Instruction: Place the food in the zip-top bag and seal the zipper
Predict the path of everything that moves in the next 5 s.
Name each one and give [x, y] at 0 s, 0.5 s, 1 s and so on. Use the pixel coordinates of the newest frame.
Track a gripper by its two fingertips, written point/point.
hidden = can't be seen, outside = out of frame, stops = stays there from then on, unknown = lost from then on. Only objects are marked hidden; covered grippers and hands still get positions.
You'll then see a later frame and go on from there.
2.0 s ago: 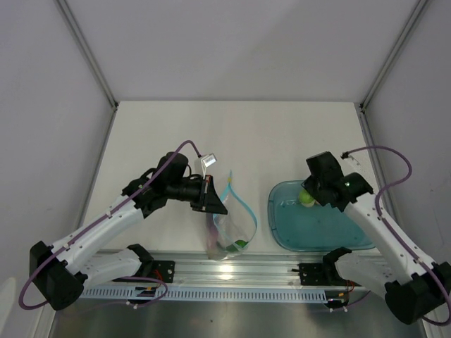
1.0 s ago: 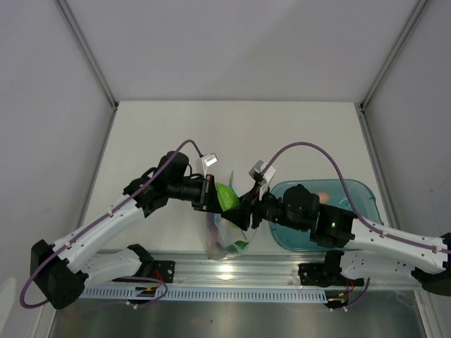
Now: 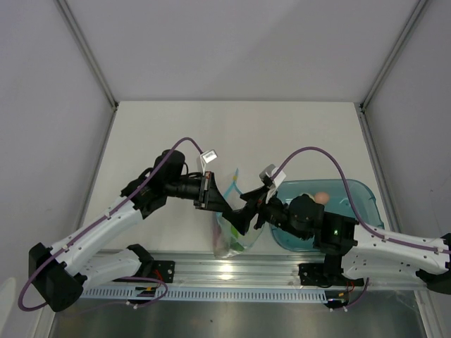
clear zip-top bag: [236, 220] [237, 221] [236, 221] [234, 221] [232, 222] [232, 224] [234, 224] [237, 225] [239, 225] [236, 227] [229, 227]
brown egg: [321, 198] hidden hidden [321, 198] [321, 198] [321, 198] [321, 198] [321, 198] [322, 199] hidden [307, 169]
purple eggplant: [221, 236] [231, 228] [234, 225] [232, 225] [231, 225] [231, 226] [232, 228] hidden hidden hidden [230, 227]
dark green pepper: [237, 246] [239, 248] [240, 249] [238, 250] [238, 250] [239, 250] [241, 251] [245, 251] [247, 251] [245, 251] [242, 251]
robot's left gripper: [232, 210]/[232, 210] [232, 210]/[232, 210] [230, 210]/[230, 210] [227, 210]/[227, 210] [225, 211]/[225, 211] [224, 213]/[224, 213] [228, 216]/[228, 216] [231, 215]/[231, 215] [233, 217]/[233, 217] [230, 219]/[230, 219] [222, 223]/[222, 223]
robot's right gripper: [223, 213]/[239, 196] [235, 204]/[253, 192] [261, 180]/[288, 176] [306, 160]/[329, 174] [309, 185]/[327, 203] [316, 188]/[331, 207] [315, 191]/[330, 208] [317, 193]/[331, 208] [318, 195]/[325, 205] [322, 191]/[331, 200] [304, 172]/[315, 176]

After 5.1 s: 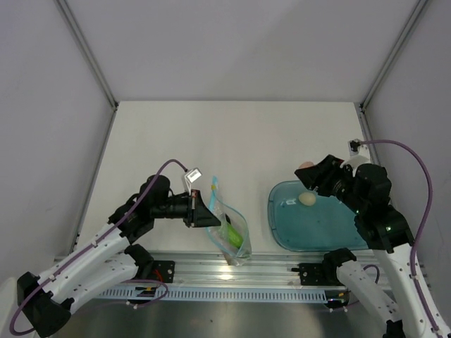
brown egg: [307, 169] [265, 197] [229, 220] hidden [231, 243] [229, 245] stops
robot's right gripper: [297, 171]/[307, 173] [253, 202]/[262, 196] [218, 232]/[230, 220] [216, 225]/[228, 214] [212, 228]/[234, 208] [248, 188]/[273, 185] [304, 181]/[321, 195] [305, 195]/[318, 211] [303, 194]/[315, 209] [303, 197]/[314, 211] [303, 197]/[312, 208]

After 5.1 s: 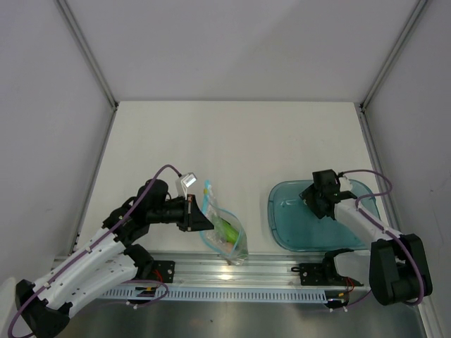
cream egg: [310, 199] [312, 200] [315, 201] [319, 202] [320, 200] [319, 199] [294, 183] [251, 213] hidden hidden hidden
robot's right gripper: [303, 197]/[313, 209] [308, 196]/[321, 211] [309, 195]/[321, 208] [315, 195]/[328, 209] [315, 195]/[323, 204] [314, 193]/[323, 202] [288, 182]/[297, 183] [246, 217]/[250, 205] [208, 236]/[215, 221] [212, 229]/[220, 216] [214, 224]/[228, 204]

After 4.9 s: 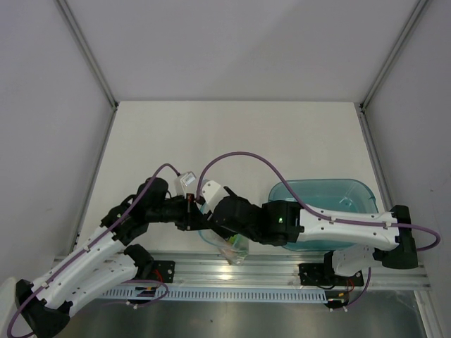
clear zip-top bag: [223, 228] [223, 227] [220, 226] [216, 227] [214, 228] [212, 229] [212, 229] [215, 230] [214, 232] [211, 234] [203, 252]
light green vegetable: [229, 232] [227, 231] [224, 230] [222, 232] [220, 234] [219, 235] [217, 235] hidden hidden [214, 235] [211, 249]
brown egg: [228, 246] [228, 245] [226, 244] [223, 245] [222, 246] [221, 247] [220, 247] hidden hidden [214, 252] [206, 270]
cream egg: hidden [238, 232] [235, 234] [226, 240] [222, 241] [221, 242] [219, 242] hidden hidden [217, 249] [210, 267]
purple eggplant: hidden hidden [224, 224] [217, 225] [214, 226] hidden hidden hidden hidden [224, 229] [222, 242]
dark green pepper: [240, 249] hidden hidden hidden hidden hidden hidden hidden hidden [223, 258] [215, 278]
robot's left gripper: [212, 226]/[212, 226] [211, 226]/[211, 226] [209, 224]/[209, 224] [209, 222]/[209, 222] [206, 221]/[209, 222] [205, 219]/[212, 220] [206, 216]/[213, 215] [209, 216]/[210, 216] [207, 219]/[207, 219] [207, 223]/[207, 223] [202, 240]/[202, 240]
robot's right gripper: [216, 223]/[227, 207] [209, 221]/[224, 199] [220, 203]/[231, 192] [226, 224]/[230, 219] [221, 225]/[221, 225] [216, 229]/[216, 229] [211, 232]/[211, 232] [205, 234]/[205, 234] [205, 235]/[216, 222] [231, 208]/[239, 198] [228, 231]/[230, 218]

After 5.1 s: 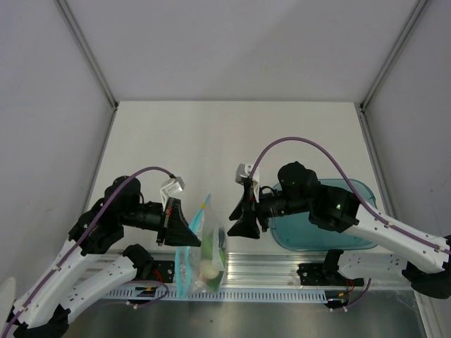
clear zip-top bag: [202, 255] [197, 262] [195, 265] [194, 268] [196, 268] [200, 248] [200, 247] [199, 248] [199, 249] [198, 250] [195, 253]
light green vegetable: [210, 251] [209, 256] [208, 258] [209, 259] [210, 260] [216, 248] [216, 250] [216, 249] [215, 251] stops
brown egg: [205, 273] [200, 276] [197, 279] [196, 279] [197, 281] [192, 255] [190, 254] [190, 256] [189, 256] stops
cream egg: [209, 270] [205, 273] [202, 276] [201, 277] [202, 279] [196, 255] [193, 253] [195, 255] [194, 256] stops
purple eggplant: [221, 244] [218, 247] [217, 250] [219, 251] [221, 253] [229, 249] [229, 255] [230, 250] [229, 254] stops
dark green pepper: [214, 282] [209, 287] [204, 291] [200, 293] [202, 295] [191, 270] [187, 266] [189, 269] [187, 269] stops
robot's left gripper: [202, 242]/[202, 242] [198, 250]/[198, 250] [196, 253]/[196, 253] [196, 253]/[196, 253] [196, 252]/[196, 252] [194, 218]/[201, 231] [202, 216]/[207, 225] [206, 223]/[206, 223] [204, 229]/[204, 229] [205, 232]/[205, 232] [201, 222]/[202, 225]
robot's right gripper: [228, 232]/[229, 219] [213, 219]/[212, 205] [208, 220]/[203, 206] [206, 225]/[202, 219] [200, 225]/[200, 225] [204, 214]/[204, 214] [201, 218]/[201, 218] [206, 217]/[208, 214] [211, 221]/[212, 220] [208, 222]/[208, 222] [206, 225]/[206, 225]

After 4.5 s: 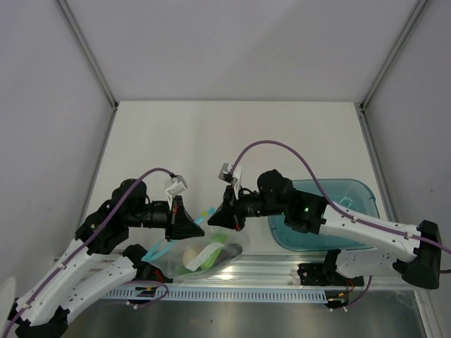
robot's left gripper: [205, 232]/[205, 232] [201, 221]/[203, 225] [204, 220]/[204, 221] [204, 221]/[204, 221] [204, 218]/[205, 222] [206, 220]/[206, 220] [206, 221]/[206, 221] [206, 221]/[206, 221] [206, 218]/[206, 218] [206, 216]/[206, 216] [205, 220]/[205, 220]
robot's right gripper: [208, 222]/[208, 222] [206, 225]/[206, 225] [206, 226]/[206, 226] [206, 226]/[206, 226] [206, 227]/[206, 227] [206, 226]/[206, 226] [208, 225]/[208, 223] [207, 221]/[207, 221] [208, 215]/[208, 215] [213, 208]/[213, 208] [210, 213]/[211, 210]

